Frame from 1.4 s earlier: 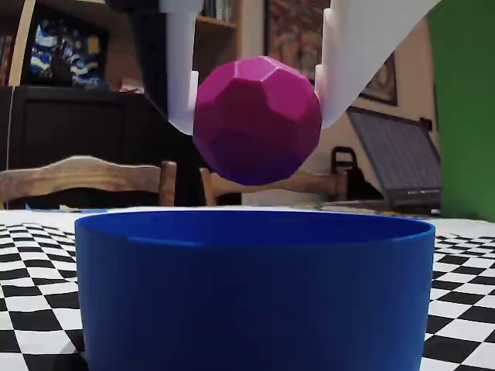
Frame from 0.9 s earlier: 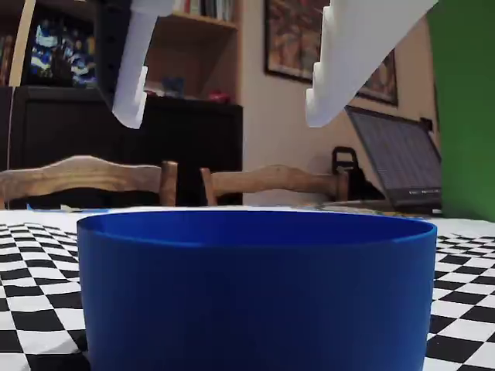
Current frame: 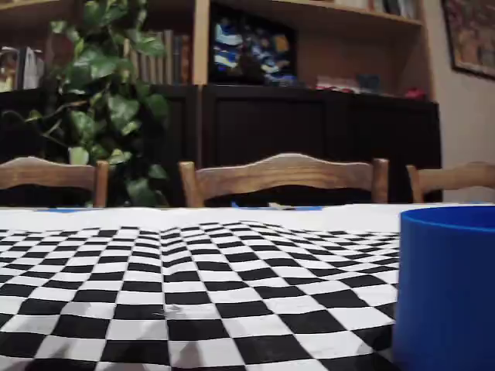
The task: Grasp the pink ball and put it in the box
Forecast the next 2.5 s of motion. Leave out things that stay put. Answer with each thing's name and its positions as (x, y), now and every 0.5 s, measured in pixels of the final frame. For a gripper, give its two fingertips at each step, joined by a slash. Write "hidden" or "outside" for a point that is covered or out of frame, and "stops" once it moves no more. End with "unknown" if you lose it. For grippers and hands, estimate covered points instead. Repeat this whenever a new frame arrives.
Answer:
white robot gripper: outside outside outside (283, 202)/(283, 210) (283, 208)/(283, 216) (284, 213)/(284, 222)

